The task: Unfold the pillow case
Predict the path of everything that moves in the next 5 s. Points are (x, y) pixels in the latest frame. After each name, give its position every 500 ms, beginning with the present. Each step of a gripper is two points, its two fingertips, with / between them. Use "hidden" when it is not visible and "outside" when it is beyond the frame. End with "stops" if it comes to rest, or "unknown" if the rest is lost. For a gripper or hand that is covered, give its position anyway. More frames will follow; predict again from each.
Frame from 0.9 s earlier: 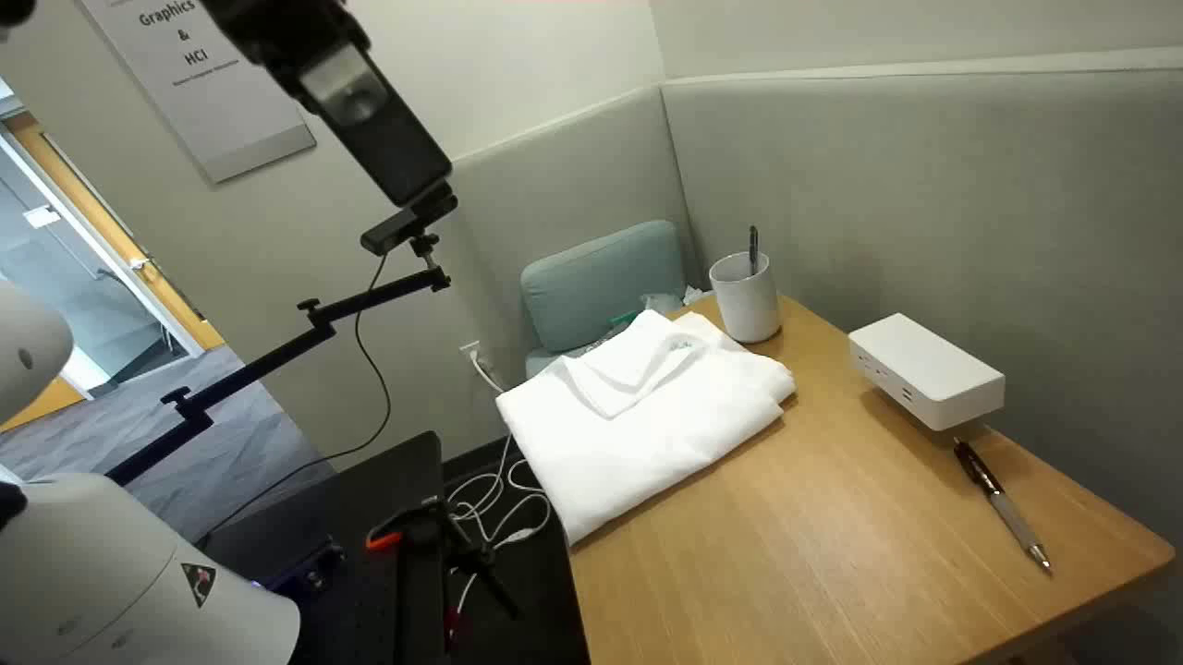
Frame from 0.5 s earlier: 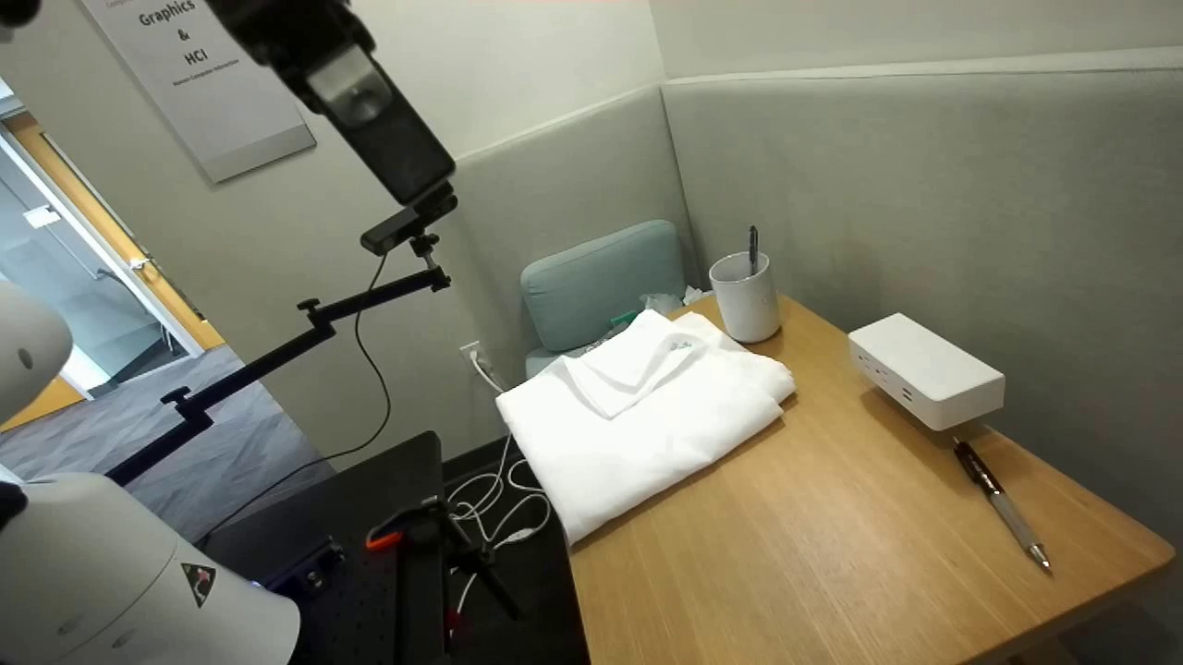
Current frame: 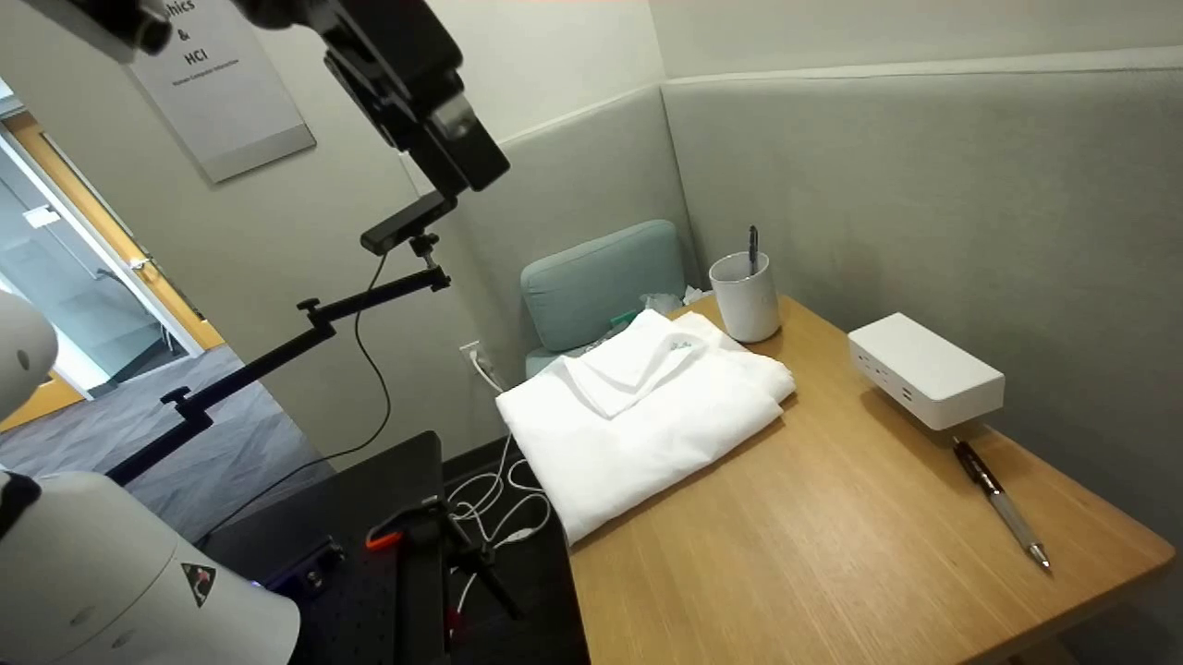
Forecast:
gripper: (498, 174)/(463, 189) (524, 214)/(487, 214) (546, 270)/(512, 266) (556, 275)/(522, 272) (560, 302)/(531, 289) (564, 334)/(539, 311) (579, 356)/(556, 331) (585, 367)/(565, 344) (590, 366)/(580, 355) (590, 357)/(589, 356) (579, 331)/(579, 331)

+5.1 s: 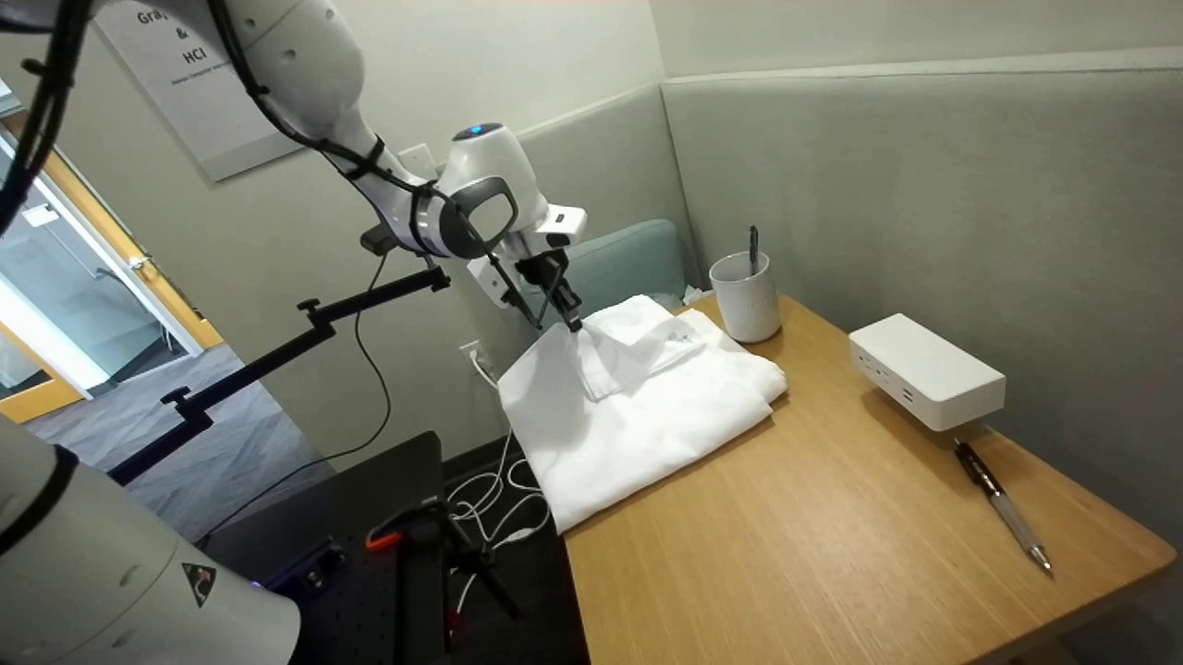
white pillow case: (630, 401) (627, 395) (625, 384) (632, 392) (640, 406) (644, 413) (652, 437) (670, 481) (725, 538) stops
gripper: (577, 326)/(576, 325) (565, 295)/(564, 294) (572, 260)/(571, 259) (567, 288)/(566, 287) (573, 326)/(571, 325) (573, 329)/(571, 328) (605, 347)/(603, 345) (651, 421)/(650, 418) (755, 584)/(743, 514) (734, 602)/(707, 462) (677, 433)/(633, 341)

